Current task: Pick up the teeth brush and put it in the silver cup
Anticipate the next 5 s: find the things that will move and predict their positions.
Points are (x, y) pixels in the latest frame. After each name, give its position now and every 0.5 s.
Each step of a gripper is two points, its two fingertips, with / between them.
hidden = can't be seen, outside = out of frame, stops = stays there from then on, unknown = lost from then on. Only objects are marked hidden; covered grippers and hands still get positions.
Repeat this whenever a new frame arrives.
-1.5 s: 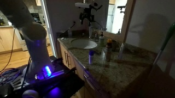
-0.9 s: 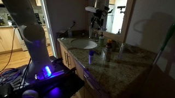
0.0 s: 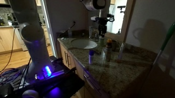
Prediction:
gripper: (103, 37)/(100, 35) (103, 39)/(101, 37) (105, 42)/(105, 39) (102, 44)/(106, 41) (103, 44)/(107, 42) (106, 50)/(112, 48) (105, 52)/(112, 50) (104, 53)/(111, 51) (104, 53)/(110, 52) (103, 54)/(110, 53) (106, 54)/(110, 53)

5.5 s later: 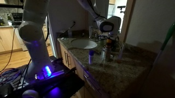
toothbrush: (109, 53) (115, 50) (122, 34) (122, 30) (122, 27) (122, 28) (121, 30) (121, 33) (119, 36) (117, 38) (116, 40)
gripper: (108, 54)/(108, 53) (114, 50)/(115, 49) (123, 35)/(123, 34) (129, 25)/(129, 24) (123, 26)/(124, 26) (122, 27)/(122, 27) (122, 31)/(122, 30) (121, 32)/(121, 32) (119, 34)/(119, 34) (118, 37)/(118, 37) (116, 41)/(116, 39)

